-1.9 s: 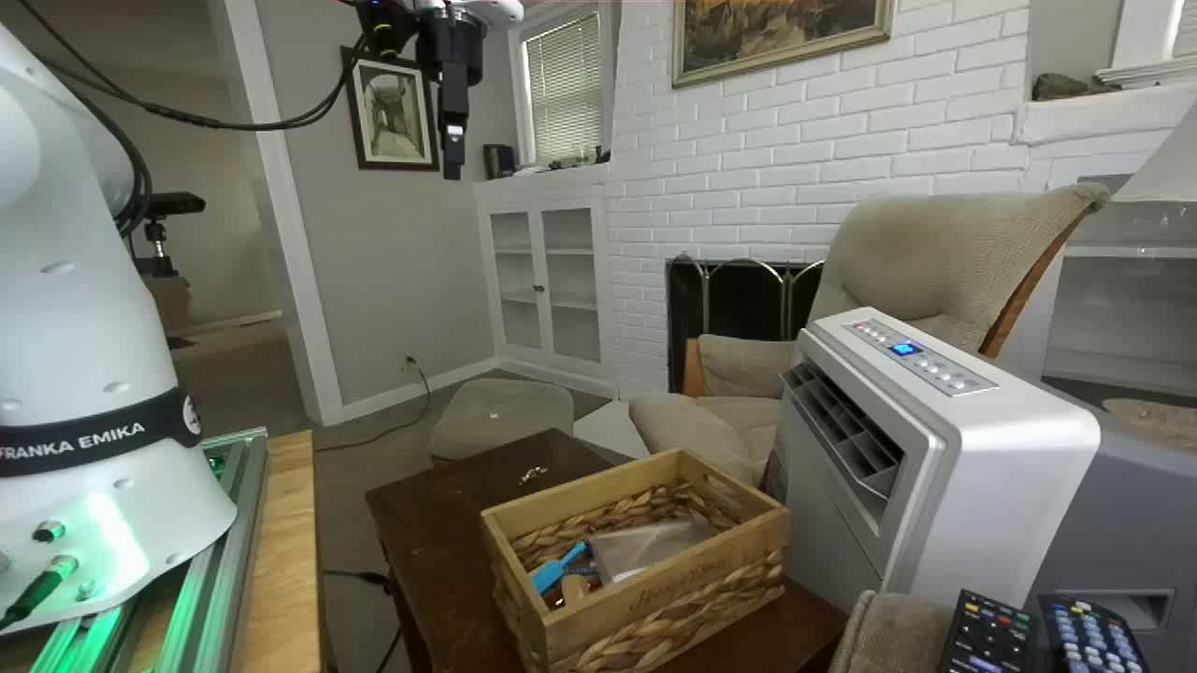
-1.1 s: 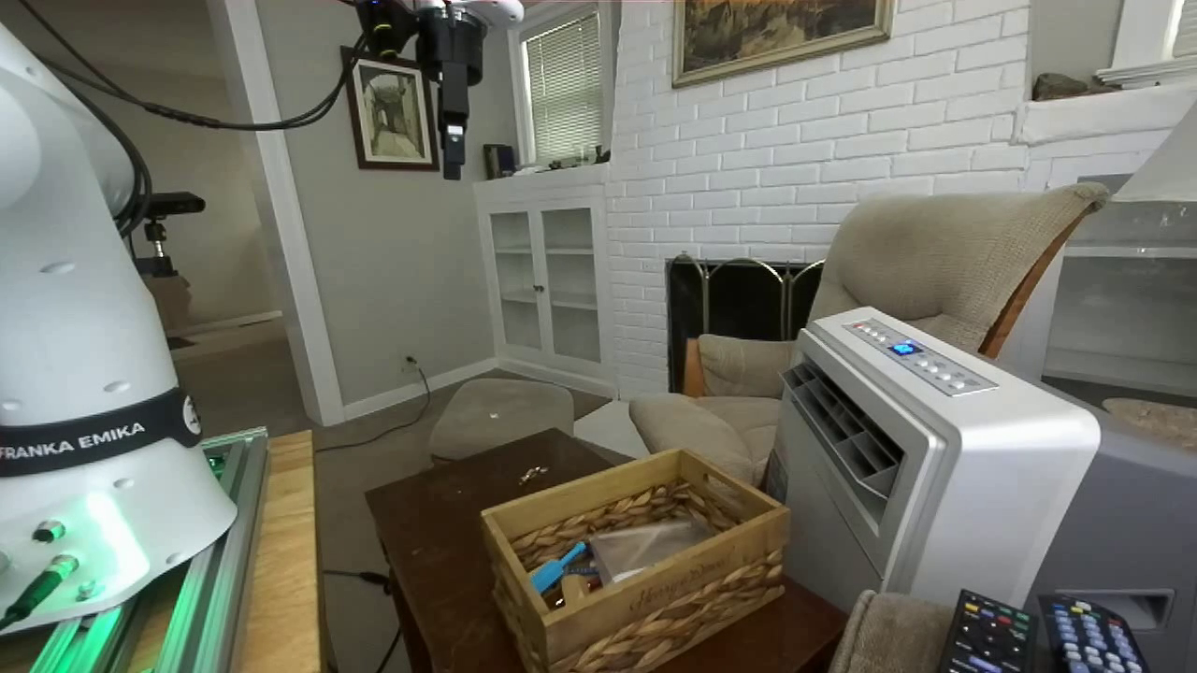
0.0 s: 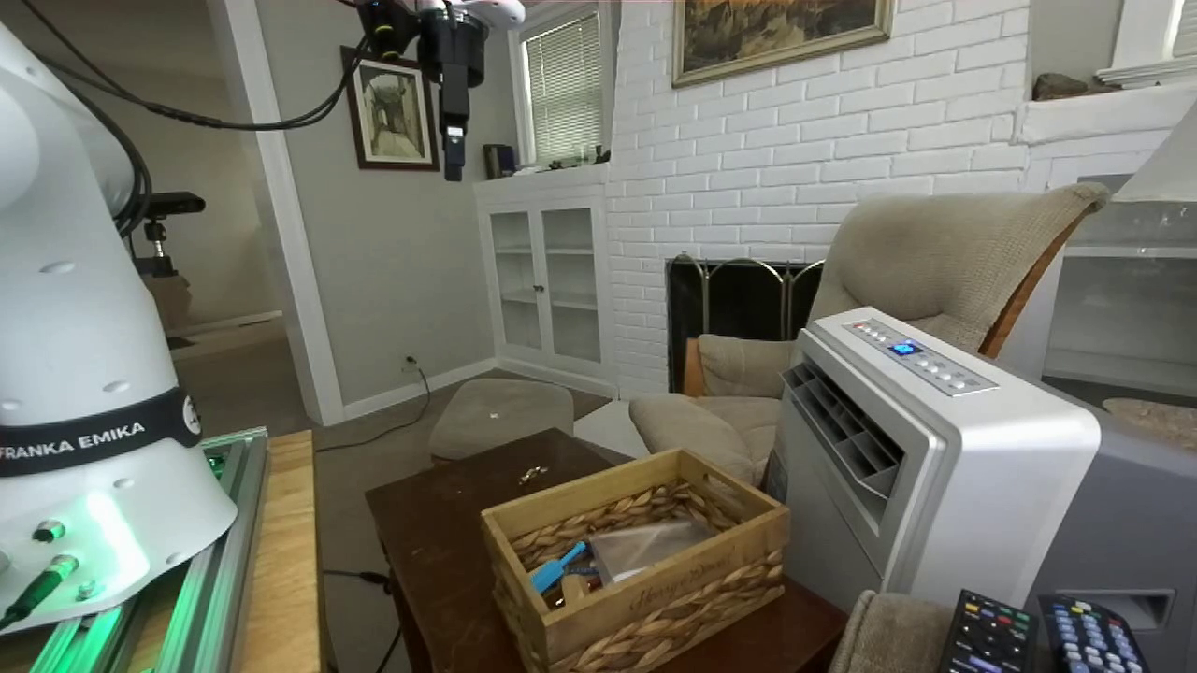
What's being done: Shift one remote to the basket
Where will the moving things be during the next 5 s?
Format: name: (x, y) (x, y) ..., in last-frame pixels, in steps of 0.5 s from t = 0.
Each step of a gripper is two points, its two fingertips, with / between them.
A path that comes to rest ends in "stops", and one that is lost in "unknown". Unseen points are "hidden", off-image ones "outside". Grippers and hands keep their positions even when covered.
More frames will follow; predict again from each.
gripper: (458, 164)/(457, 180) (513, 197)/(509, 204) (581, 209)/(560, 209) (595, 213)/(573, 212) (585, 221)/(562, 220) (598, 232)/(582, 226) (635, 253)/(622, 243) (673, 279)/(660, 264) (709, 306)/(694, 286) (743, 314)/(711, 295) (753, 314)/(708, 307)

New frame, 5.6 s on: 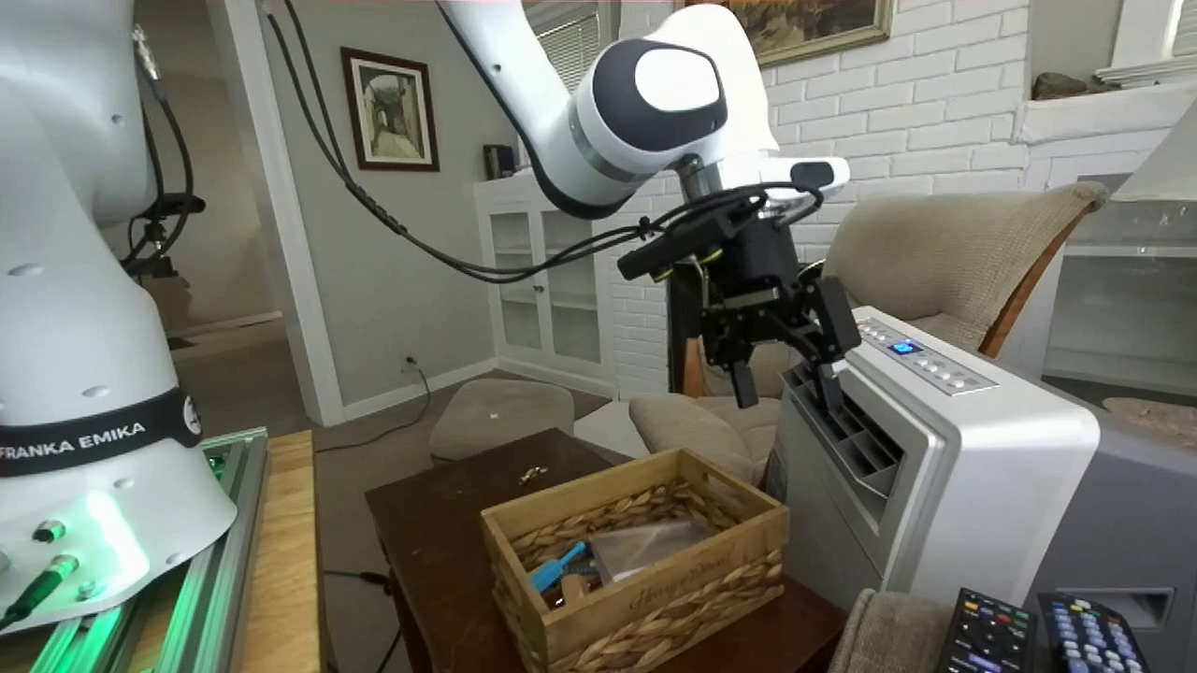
black remote control: (984, 649) (984, 649) (984, 649) (984, 649) (984, 649) (984, 649) (984, 649) (971, 647) (969, 642) (919, 609) (809, 543)
remote with blue and grey buttons: (1096, 651) (1096, 651) (1096, 651) (1096, 651) (1096, 651) (1097, 651) (1098, 651) (1124, 658) stops
gripper: (832, 407)/(754, 407) (893, 487)/(795, 473) (969, 555)/(851, 535) (992, 619)/(865, 589) (990, 612)/(864, 583) (1026, 622)/(892, 593) outside/(915, 634) (1030, 671)/(947, 648) (1025, 668)/(948, 646) (990, 618)/(917, 601) (857, 537)/(803, 527)

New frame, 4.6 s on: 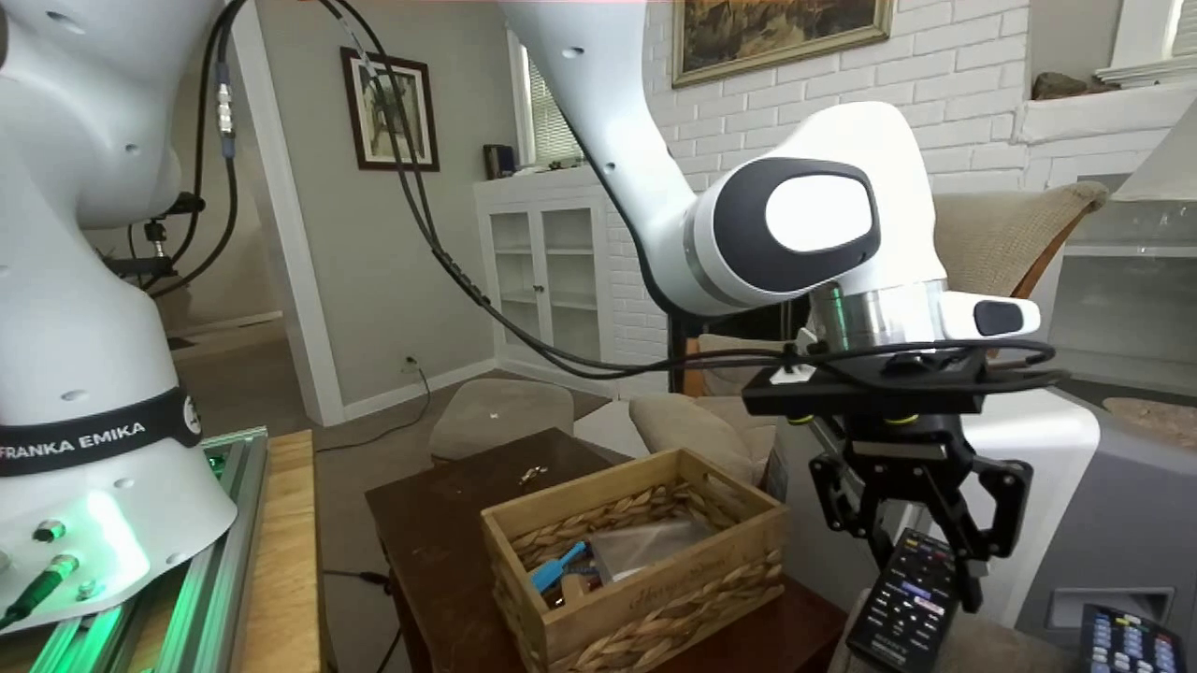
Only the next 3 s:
black remote control: (907, 602) (789, 530) (696, 486) (649, 477) (622, 477) stops
gripper: (969, 605)/(899, 589) (833, 522)/(782, 514) (734, 483)/(694, 479) (679, 477)/(645, 471) (667, 487)/(635, 478) (644, 487)/(621, 473) (669, 488)/(647, 475)

